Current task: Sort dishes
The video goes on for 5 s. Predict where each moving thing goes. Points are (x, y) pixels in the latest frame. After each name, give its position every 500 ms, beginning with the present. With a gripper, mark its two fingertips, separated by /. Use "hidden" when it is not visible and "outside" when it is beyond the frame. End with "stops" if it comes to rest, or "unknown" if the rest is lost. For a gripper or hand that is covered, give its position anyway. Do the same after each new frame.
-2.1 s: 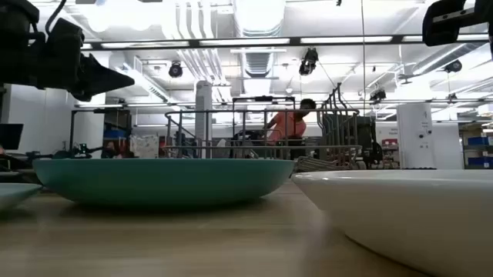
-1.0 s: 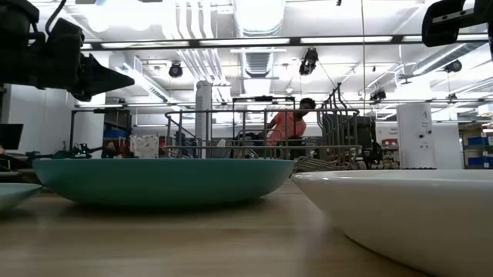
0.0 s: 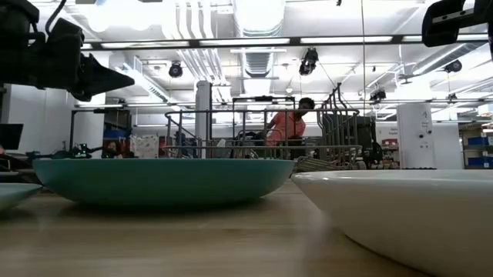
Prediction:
robot's left gripper: (135, 82)/(135, 82) (135, 82)/(135, 82) (135, 82)/(135, 82) (135, 83)/(135, 83) (136, 51)/(136, 51) (123, 44)/(123, 44) (16, 72)/(16, 72) outside outside outside outside
robot's right gripper: outside outside outside outside outside outside (399, 21)/(398, 22) (401, 22)/(400, 23) (405, 21)/(404, 22) (405, 26)/(404, 27) (405, 26)/(404, 27)

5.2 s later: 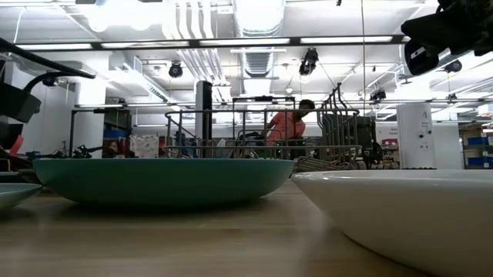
pale blue plate: (4, 197) (8, 201) (8, 191) (14, 131) (54, 4) hidden hidden (229, 2) (231, 44) (228, 88) (221, 99)
teal green plate: (164, 182) (175, 182) (180, 182) stops
robot's left gripper: outside outside outside outside outside outside outside outside (215, 14)/(215, 14) (210, 42)/(210, 42) (208, 57)/(208, 57)
robot's right gripper: (405, 26)/(404, 27) (406, 26)/(404, 27) (406, 26)/(404, 27) (405, 26)/(404, 27) (405, 26)/(404, 27) (405, 27)/(404, 28) (405, 27)/(404, 28) (389, 46)/(388, 46) (381, 57)/(381, 58) (386, 22)/(386, 22) (389, 14)/(389, 15)

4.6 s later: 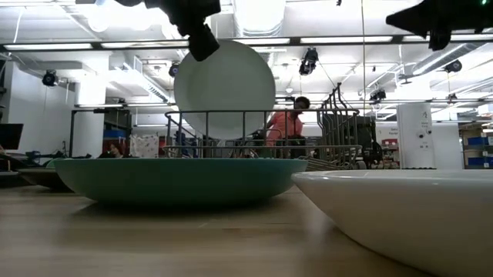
pale blue plate: (224, 90) (221, 100) (218, 108) (219, 109) (220, 109) (222, 109) (223, 109) stops
robot's left gripper: (209, 42)/(209, 42) (206, 58)/(206, 58) (198, 63)/(198, 63) (198, 66)/(198, 66) (198, 66)/(199, 67) (200, 66)/(200, 67) (201, 65)/(204, 71) (200, 63)/(205, 72) (197, 56)/(205, 68) (195, 52)/(204, 67) (197, 53)/(208, 68)

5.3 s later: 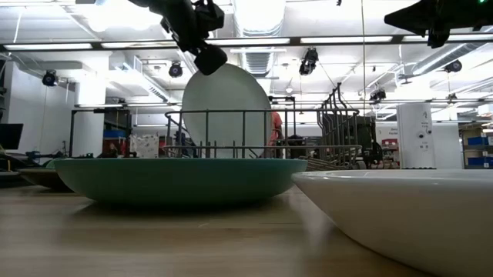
robot's left gripper: (197, 55)/(210, 68) (196, 64)/(209, 75) (189, 70)/(203, 82) (181, 78)/(192, 90) (183, 83)/(195, 93) (186, 87)/(198, 96) (190, 88)/(203, 96) (186, 85)/(203, 96) (185, 68)/(202, 78) (183, 49)/(196, 56) (182, 41)/(187, 49)
robot's right gripper: (385, 18)/(385, 19) (385, 18)/(385, 19) (385, 18)/(385, 19) (385, 18)/(385, 19) (385, 18)/(385, 19) (385, 18)/(385, 19) (385, 18)/(385, 19) (385, 18)/(385, 19) (385, 18)/(385, 19) (385, 21)/(386, 22) (370, 16)/(370, 16)

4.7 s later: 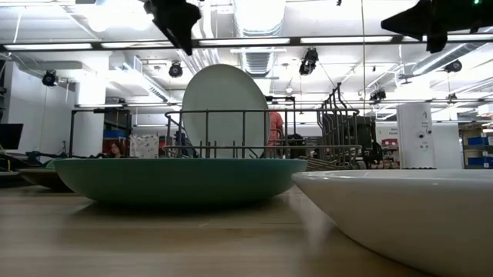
robot's left gripper: (177, 48)/(187, 55) (186, 27)/(188, 34) outside outside (148, 27)/(152, 28) (120, 73)/(106, 65) (116, 106)/(100, 100) (101, 128)/(76, 117) (100, 150)/(76, 141) (98, 170)/(73, 168) (99, 172)/(73, 169)
robot's right gripper: (381, 24)/(381, 25) (364, 18)/(364, 18) (362, 24)/(362, 25) (356, 6)/(356, 6) outside outside outside (312, 68)/(312, 69) (322, 110)/(323, 112) (322, 137)/(322, 138) (300, 136)/(306, 142)

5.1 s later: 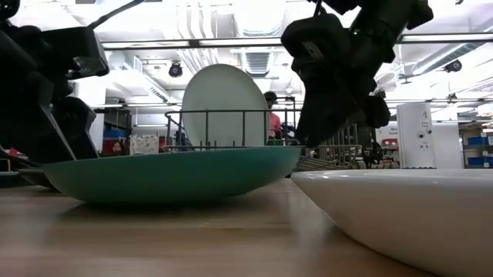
teal green plate: (171, 176) (170, 174) (156, 181) (163, 170) (176, 91) (225, 42) (240, 44) (252, 51) (246, 90) (241, 112) (242, 117)
white bowl: (439, 219) (439, 219) (439, 219) (465, 215) stops
robot's left gripper: (99, 174)/(72, 171) (101, 177)/(75, 172) (121, 157)/(90, 145) (132, 118)/(105, 113) outside outside outside outside/(129, 11) outside/(127, 3) outside/(124, 6) outside/(124, 6)
robot's right gripper: (299, 139)/(308, 146) (273, 157)/(288, 169) (270, 177)/(277, 182) (264, 163)/(265, 163) (258, 87)/(258, 87) (278, 29)/(278, 29) outside (272, 20)/(272, 20) (257, 52)/(257, 52) (250, 73)/(250, 73) (249, 79)/(249, 78)

